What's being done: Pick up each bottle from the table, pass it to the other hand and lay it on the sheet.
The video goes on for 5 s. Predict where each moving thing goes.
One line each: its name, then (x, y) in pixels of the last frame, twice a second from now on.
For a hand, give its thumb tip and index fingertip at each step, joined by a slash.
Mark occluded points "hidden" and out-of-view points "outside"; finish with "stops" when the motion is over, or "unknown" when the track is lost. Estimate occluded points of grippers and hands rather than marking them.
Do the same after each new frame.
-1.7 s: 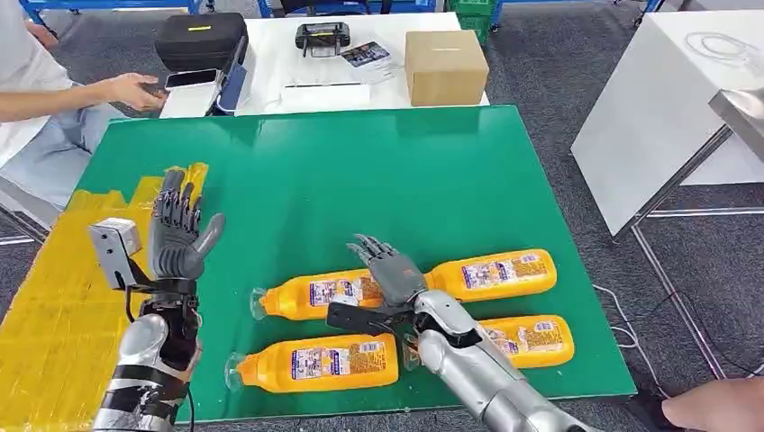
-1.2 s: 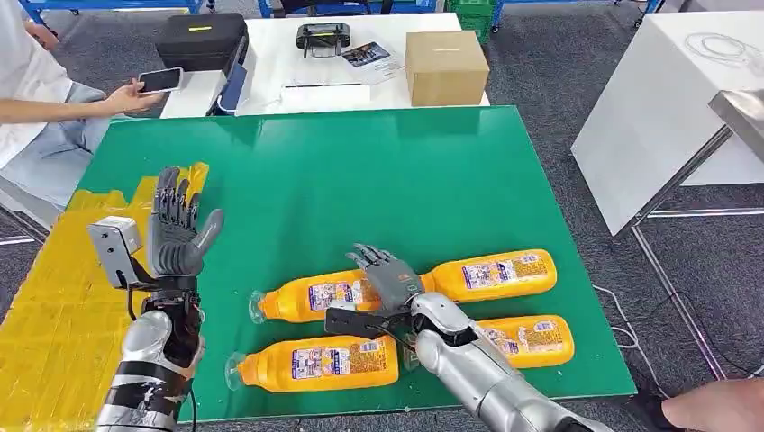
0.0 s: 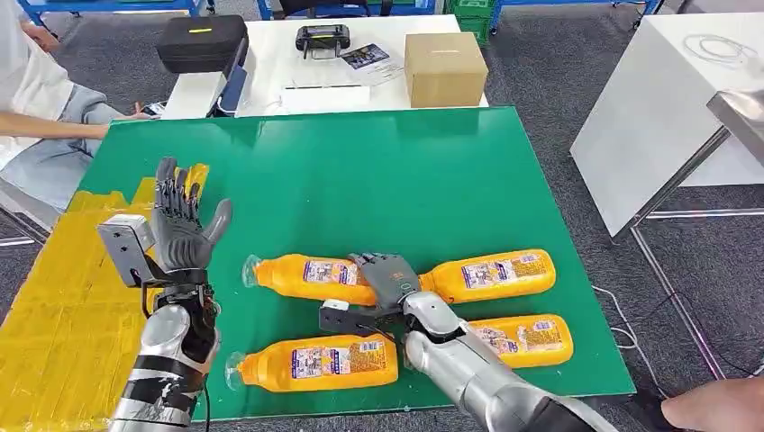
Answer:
orange detergent bottle: (323, 280) (341, 245) (358, 210) (349, 207) (325, 221) (296, 240) (291, 240) (235, 214) (207, 197) (155, 214) (143, 239)
left robot hand: (227, 202)/(196, 184) (259, 220)/(234, 189) (292, 239)/(273, 195) (312, 256)/(297, 201) (320, 264)/(311, 202) (313, 258)/(308, 196) (310, 255)/(312, 212) (267, 217)/(240, 181) (235, 223)/(219, 158) (183, 232)/(187, 179) (174, 258)/(184, 211)
right robot hand: (356, 303)/(350, 257) (363, 285)/(373, 235) (370, 266)/(395, 213) (364, 269)/(390, 211) (349, 280)/(368, 219) (322, 292)/(338, 234) (318, 293)/(333, 235) (318, 294)/(345, 220) (340, 278)/(390, 197) (357, 271)/(418, 187) (362, 273)/(421, 191)

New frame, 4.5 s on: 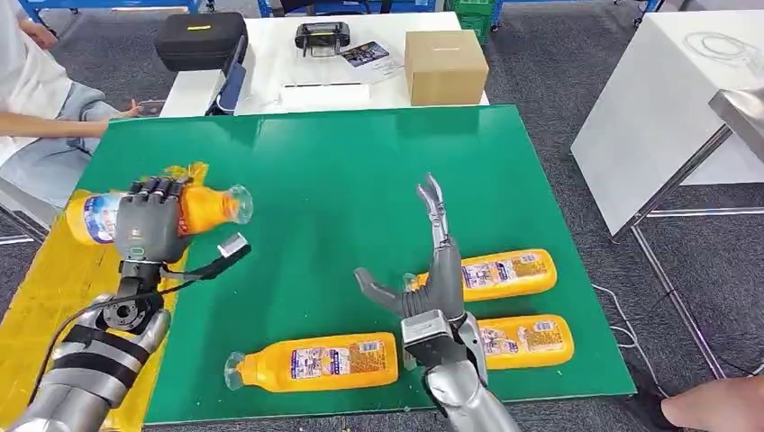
orange detergent bottle: (155, 214) (143, 239) (125, 264) (134, 285) (146, 282) (151, 283) (152, 284) (152, 284) (152, 284) (152, 284) (155, 271)
smartphone: (148, 110) (148, 110) (148, 110) (148, 110) (146, 111) (149, 111) (148, 110) (145, 100) (157, 92) (175, 95) (180, 98)
left robot hand: (183, 232)/(187, 179) (174, 258)/(184, 211) (153, 286)/(159, 234) (161, 303)/(168, 254) (175, 302)/(180, 247) (177, 307)/(181, 247) (148, 287)/(126, 238) (134, 260)/(90, 218) (171, 254)/(130, 204) (208, 257)/(170, 200) (204, 255)/(166, 200)
right robot hand: (357, 271)/(418, 187) (362, 273)/(421, 191) (366, 274)/(426, 192) (366, 273)/(426, 192) (364, 271)/(422, 190) (363, 270)/(420, 189) (346, 291)/(384, 204) (308, 344)/(305, 254) (287, 381)/(259, 297) (297, 393)/(255, 328) (307, 389)/(272, 330)
human hand on the left: (135, 103)/(144, 112) (134, 101)/(146, 112) (134, 103)/(143, 113) (135, 103)/(144, 111) (129, 113)/(138, 119) (137, 111)/(146, 119) (135, 105)/(144, 111) (130, 100)/(148, 107) (137, 87)/(161, 104) (141, 92)/(154, 112) (109, 116)/(115, 130)

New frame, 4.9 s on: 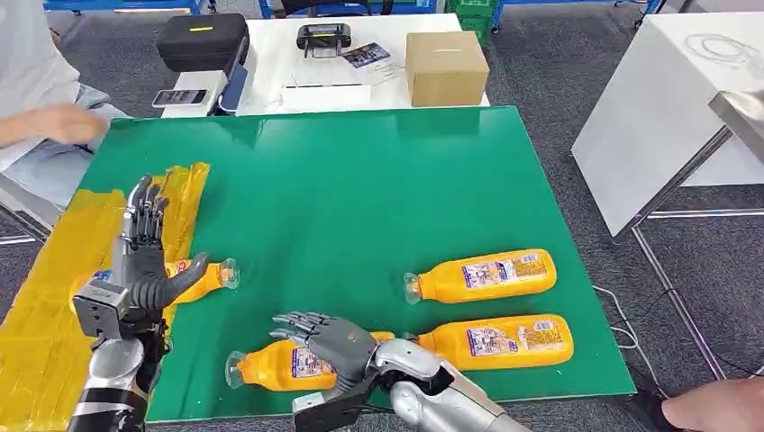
orange detergent bottle: (152, 284) (167, 221) (182, 157) (195, 106) stops
orange detergent bottle: (315, 363) (317, 352) (319, 341) (320, 330) (322, 320) (323, 311) (326, 288) (339, 257) (362, 235) (361, 229) (343, 237)
smartphone: (180, 98) (180, 98) (180, 98) (178, 97) (165, 96) (153, 94) (146, 101) (143, 109) stops
left robot hand: (204, 254)/(166, 199) (204, 259)/(166, 204) (203, 264)/(166, 210) (204, 269)/(167, 214) (208, 269)/(171, 214) (212, 270)/(176, 215) (211, 268)/(179, 214) (201, 253)/(177, 216) (229, 251)/(214, 228) (255, 260)/(250, 229) (259, 264)/(262, 225)
right robot hand: (304, 391)/(270, 333) (316, 380)/(283, 320) (328, 368)/(297, 307) (338, 357)/(309, 295) (341, 348)/(316, 293) (344, 338)/(323, 290) (344, 319)/(334, 269) (352, 294)/(361, 237) (365, 276)/(392, 220) (361, 272)/(391, 217) (347, 281)/(372, 226)
human hand on the left: (101, 115)/(107, 129) (138, 123)/(146, 137) (175, 132)/(185, 145) (198, 135)/(211, 148) (169, 120)/(186, 131) (139, 104)/(161, 113) (123, 106)/(141, 113) (118, 114)/(130, 119) stops
human hand on the right: (53, 37)/(61, 39) (51, 39)/(60, 40) (50, 40)/(60, 41) (49, 42)/(60, 42) (50, 43)/(61, 43) (51, 44)/(62, 44) (50, 43)/(60, 42) (49, 41)/(59, 40) (49, 41)/(59, 39) (50, 43)/(60, 43) (65, 34)/(79, 40)

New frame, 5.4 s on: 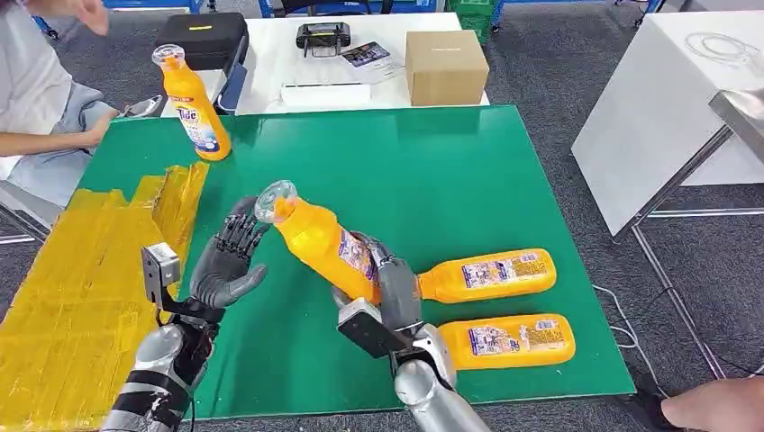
orange detergent bottle: (326, 247) (298, 251) (294, 256) (287, 262) (280, 265) (278, 263) (277, 263) (269, 254) (244, 238) (196, 245) (147, 260)
left robot hand: (264, 267)/(269, 224) (279, 271)/(281, 216) (279, 272)/(283, 213) (279, 273)/(287, 216) (280, 274)/(293, 224) (278, 272)/(293, 229) (279, 269)/(291, 233) (280, 258)/(281, 223) (270, 239)/(252, 205) (230, 261)/(223, 217) (191, 284)/(196, 231)
right robot hand: (334, 291)/(355, 235) (314, 297)/(328, 236) (310, 302)/(323, 243) (305, 306)/(316, 249) (300, 307)/(308, 248) (299, 306)/(307, 247) (298, 306)/(307, 247) (297, 308)/(311, 241) (302, 307)/(333, 226) (342, 301)/(393, 218) (387, 294)/(445, 222)
human hand on the right: (86, 20)/(104, 32) (64, 5)/(79, 2) (64, 4)/(79, 2) (64, 4)/(79, 1) outside outside outside outside outside outside outside

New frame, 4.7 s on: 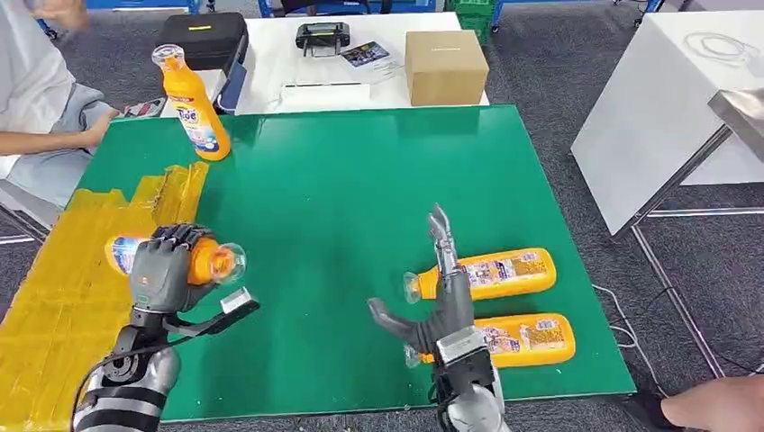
orange detergent bottle: (171, 258) (131, 261) (167, 268) (148, 280) (137, 285) (140, 283) (144, 282) (145, 284) (146, 282) (130, 229) (110, 163)
smartphone: (142, 109) (142, 109) (142, 109) (142, 111) (142, 113) (144, 113) (146, 112) (139, 108) (143, 89) (156, 85) (170, 86)
left robot hand: (205, 286)/(212, 233) (181, 283)/(185, 230) (203, 300)/(222, 252) (188, 304)/(202, 258) (179, 307)/(191, 261) (177, 309)/(189, 257) (189, 315)/(180, 254) (182, 291)/(127, 243) (209, 282)/(165, 236) (234, 280)/(199, 233) (255, 277)/(228, 232)
right robot hand: (370, 301)/(430, 217) (399, 289)/(455, 226) (396, 283)/(450, 220) (393, 281)/(448, 216) (392, 281)/(446, 216) (391, 281)/(444, 215) (392, 280)/(443, 215) (393, 282)/(442, 206) (429, 299)/(455, 218) (458, 300)/(473, 226) (484, 297)/(492, 230)
human hand on the left: (116, 110)/(127, 118) (116, 110)/(127, 118) (116, 110)/(127, 118) (117, 112)/(127, 120) (118, 114)/(127, 121) (119, 115)/(128, 122) (120, 115)/(129, 121) (113, 121)/(122, 125) (136, 98)/(144, 104) (133, 107)/(148, 119) (121, 127)/(146, 145)
human hand on the right: (36, 13)/(50, 5) outside outside (21, 10)/(12, 2) (89, 14)/(88, 25) (135, 48)/(143, 63) (141, 90)/(152, 95) (121, 109)/(148, 101) (126, 90)/(149, 88) (136, 86)/(156, 84) (145, 90)/(164, 82)

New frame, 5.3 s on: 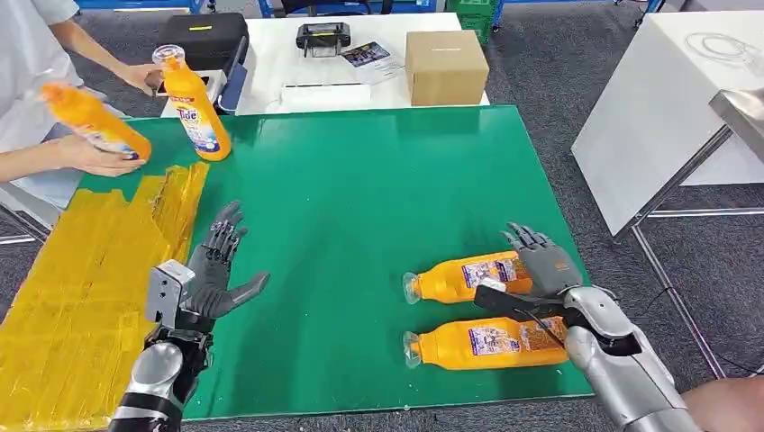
orange detergent bottle: (98, 124) (125, 113) (153, 103) stops
orange detergent bottle: (483, 276) (483, 270) (482, 265) (474, 258) (443, 232) (433, 209) (389, 211) (346, 218) (326, 222) (319, 225) (315, 227)
left robot hand: (267, 276)/(245, 230) (272, 273)/(251, 229) (276, 270)/(257, 227) (277, 269)/(259, 228) (287, 272)/(274, 231) (304, 268)/(295, 222) (322, 264)/(317, 218) (337, 266)/(326, 215) (338, 257)/(330, 195) (340, 254)/(332, 190) (343, 252)/(333, 190)
right robot hand: (499, 295)/(503, 233) (499, 292)/(494, 238) (499, 290)/(486, 243) (493, 284)/(482, 238) (457, 266)/(459, 211) (441, 248)/(464, 194) (390, 254)/(419, 205) (350, 266)/(375, 217) (327, 277)/(356, 225) (319, 279)/(348, 229) (315, 278)/(345, 232)
human hand on the left: (115, 138)/(144, 161) (121, 125)/(139, 142) (127, 112)/(134, 123) (132, 109)/(143, 121) (123, 77)/(132, 90) (105, 9)/(110, 17) (88, 6)/(96, 15) (112, 16)/(126, 18) (114, 19)/(123, 22) (123, 51)/(132, 61) (129, 79)/(138, 94)
human hand on the right: (150, 92)/(168, 81) (130, 68)/(147, 60) (110, 44)/(125, 39) (194, 76)/(207, 79) stops

